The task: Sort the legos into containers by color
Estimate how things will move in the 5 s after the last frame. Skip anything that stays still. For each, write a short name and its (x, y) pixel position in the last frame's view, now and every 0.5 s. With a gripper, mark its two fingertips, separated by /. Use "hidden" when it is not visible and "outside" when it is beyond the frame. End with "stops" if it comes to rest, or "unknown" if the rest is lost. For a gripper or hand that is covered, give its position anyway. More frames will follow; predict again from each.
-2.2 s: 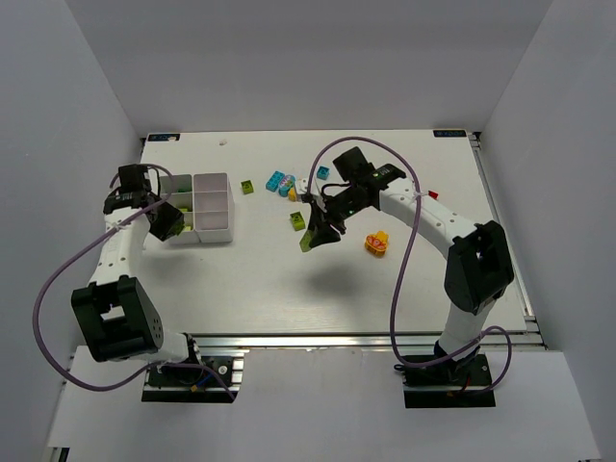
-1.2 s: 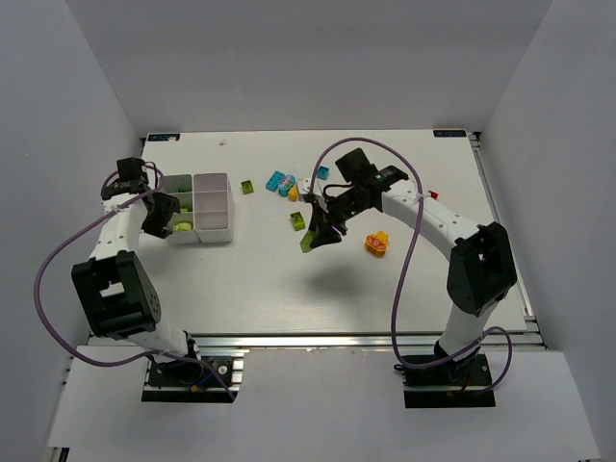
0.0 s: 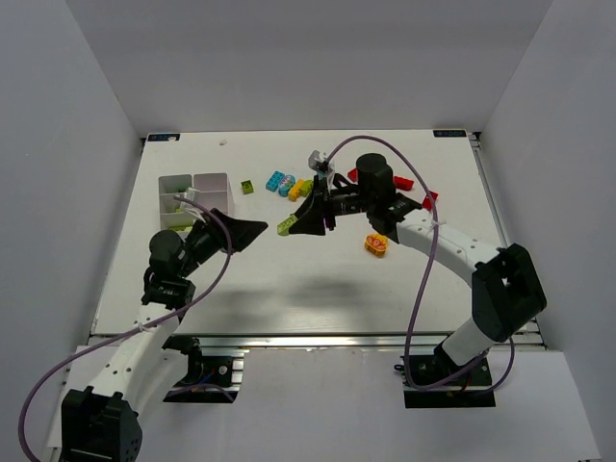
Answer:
flat lime green brick: (287, 225) (285, 224) (286, 224) (287, 224) (288, 224) (234, 213) hidden (170, 218) (170, 219) (173, 224) (175, 227)
robot's left gripper: (258, 223)/(267, 223) (273, 226)/(286, 235) (278, 222)/(289, 231) (284, 224)/(289, 229) (282, 223)/(287, 227) (222, 208)/(229, 202) (180, 225)/(186, 214) (167, 227)/(171, 217) (167, 224)/(171, 213) (169, 228)/(174, 212) (170, 225)/(178, 204)
robot's right gripper: (288, 228)/(289, 220) (287, 226)/(287, 221) (288, 228)/(287, 223) (289, 228)/(286, 223) (291, 227)/(288, 214) (318, 204)/(331, 183) (332, 195)/(332, 195) (333, 199)/(333, 199) (336, 199)/(336, 199) (336, 201)/(338, 197) (333, 212)/(343, 193)

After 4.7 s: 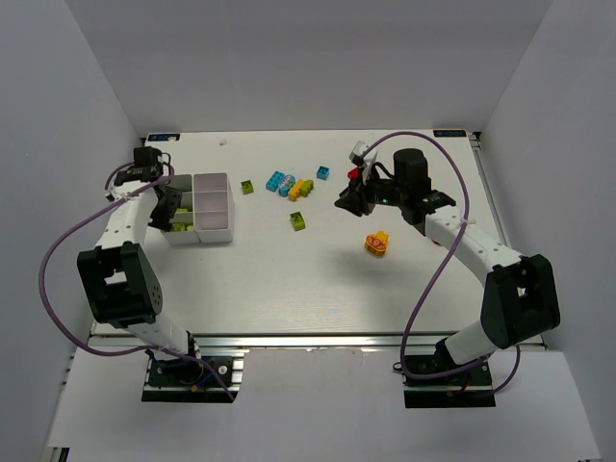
lime green brick: (297, 221) (297, 221) (297, 221) (297, 221) (297, 221) (297, 221) (297, 221) (289, 213) (240, 202) (180, 206) (178, 205)
robot's left gripper: (169, 228)/(176, 208) (176, 224)/(189, 196) (196, 223)/(210, 202) (239, 217)/(258, 205) (277, 204)/(300, 196) (281, 217)/(303, 213) (287, 219)/(304, 216) (286, 221)/(296, 219) (220, 196)/(228, 187) (164, 212)/(167, 201) (169, 209)/(172, 198)
robot's right gripper: (335, 202)/(340, 195) (337, 216)/(351, 194) (355, 213)/(372, 196) (366, 204)/(366, 203) (360, 202)/(377, 189) (363, 199)/(378, 186) (362, 199)/(377, 185) (362, 198)/(374, 187) (363, 196)/(363, 196) stops

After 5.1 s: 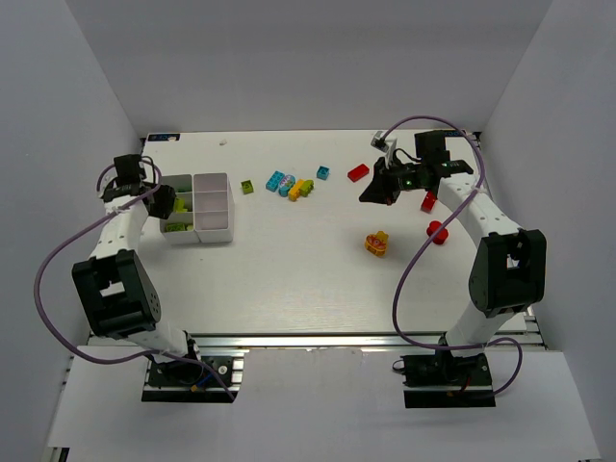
long yellow brick: (295, 190) (295, 190) (295, 190) (295, 190) (295, 190) (295, 190) (295, 188) (299, 196) (306, 220) (310, 244) (308, 244)
chunky lime green brick: (306, 188) (306, 188) (306, 188) (306, 188) (306, 188) hidden hidden hidden hidden (318, 238) (317, 238)
robot's left gripper: (170, 208)/(172, 197) (172, 209)/(175, 193) (176, 207)/(181, 187) (208, 211)/(221, 191) (229, 239)/(243, 223) (223, 252)/(236, 234) (223, 258)/(236, 240) (223, 253)/(236, 235) (241, 253)/(255, 234) (282, 261)/(299, 248) (293, 255)/(309, 245)
robot's right gripper: (360, 198)/(360, 198) (359, 199)/(359, 199) (358, 204)/(363, 197) (342, 195)/(353, 175) (312, 196)/(314, 171) (296, 197)/(301, 173) (299, 196)/(305, 174) (302, 194)/(305, 180) (315, 226)/(315, 211) (314, 251)/(309, 234) (310, 250)/(305, 233)

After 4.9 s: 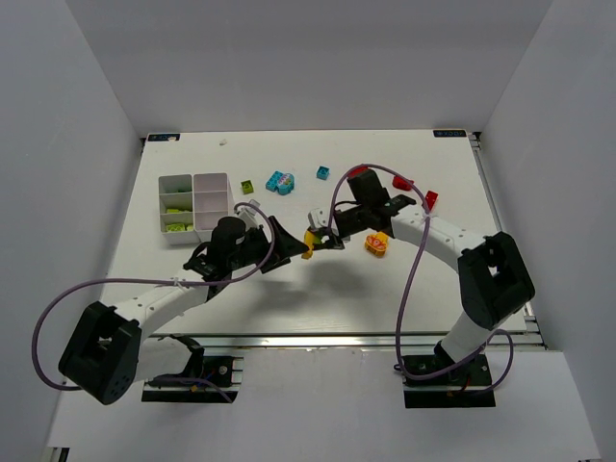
long yellow brick: (309, 244) (306, 244) (304, 245) (300, 246) (286, 249) (282, 255) (285, 257) (287, 257) (273, 243) (253, 224) (223, 208)
chunky lime green brick: (318, 238) (315, 237) (313, 237) (311, 240) (296, 246) (291, 253) (295, 255) (296, 256) (301, 264) (308, 274) (307, 261)
robot's left gripper: (291, 258)/(308, 247) (300, 247)/(311, 239) (304, 248)/(309, 244) (301, 250)/(307, 247) (282, 254)/(291, 257) (278, 257)/(287, 262) (281, 259)/(290, 264) (282, 256)/(291, 262) (278, 258)/(287, 265) (248, 230)/(260, 231) (215, 217)/(224, 209)
robot's right gripper: (311, 249)/(306, 232) (308, 251)/(303, 234) (305, 247)/(301, 230) (308, 253)/(303, 222) (314, 257)/(302, 228) (307, 269)/(293, 245) (301, 264)/(288, 243) (298, 260)/(291, 250) (305, 272)/(297, 262) (316, 278)/(310, 268) (313, 263)/(309, 252)

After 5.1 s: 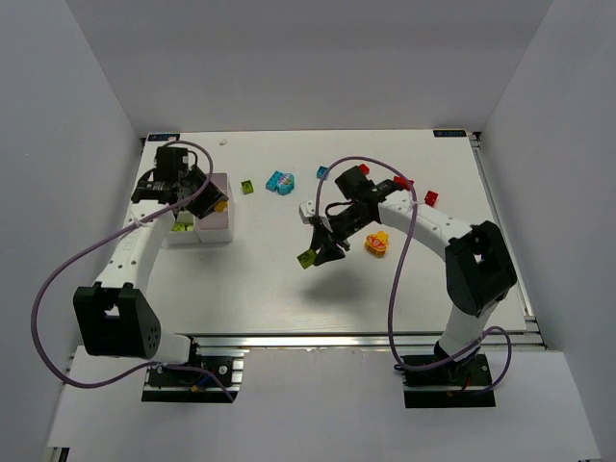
long yellow brick: (218, 205) (217, 197) (216, 188) hidden hidden hidden hidden hidden hidden hidden hidden
chunky lime green brick: (307, 259) (308, 258) (310, 257) (311, 257) (312, 256) (313, 255) (298, 245) (283, 234) (273, 229) (272, 232) (231, 221)
robot's left gripper: (217, 207)/(225, 198) (216, 205)/(219, 193) (218, 196)/(219, 184) (219, 189)/(219, 177) (214, 189)/(213, 177) (214, 191)/(212, 172) (223, 194)/(225, 174) (251, 236)/(252, 218) (267, 235)/(266, 224) (269, 232)/(268, 227) (216, 185)/(219, 179)
robot's right gripper: (314, 264)/(309, 253) (315, 262)/(312, 251) (316, 262)/(312, 250) (318, 262)/(314, 251) (319, 261)/(315, 250) (319, 260)/(316, 249) (313, 252)/(310, 240) (290, 227)/(290, 215) (275, 236)/(275, 224) (271, 240)/(270, 228) (287, 231)/(291, 206)

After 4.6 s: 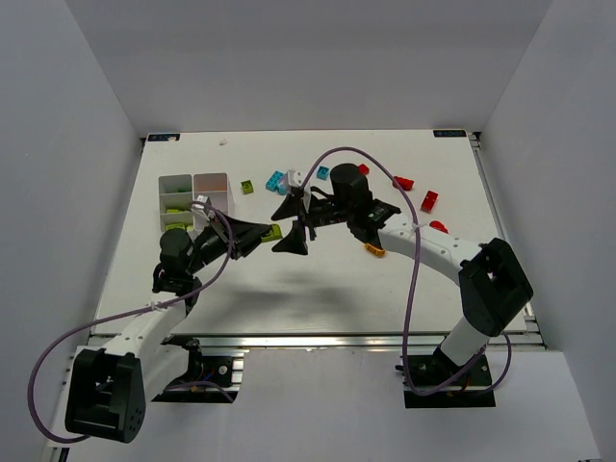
chunky lime green brick: (271, 233) (215, 216) (181, 206) (178, 204) (179, 203) hidden hidden hidden (179, 203) stops
robot's left gripper: (269, 231)/(268, 226) (192, 190)/(196, 183) (172, 208)/(175, 200) (169, 207)/(171, 198) (165, 209)/(170, 189) (191, 178)/(209, 156) (245, 164)/(269, 154) (247, 161)/(265, 157) (234, 172)/(253, 169) (231, 177)/(250, 173) (236, 187)/(251, 184)
robot's right gripper: (271, 247)/(271, 219) (302, 213)/(303, 209) (308, 209)/(308, 209) (317, 208)/(317, 208) (320, 209)/(320, 209) (324, 221)/(331, 193) (343, 197)/(346, 193) (350, 197)/(353, 192) (355, 196)/(358, 192) stops

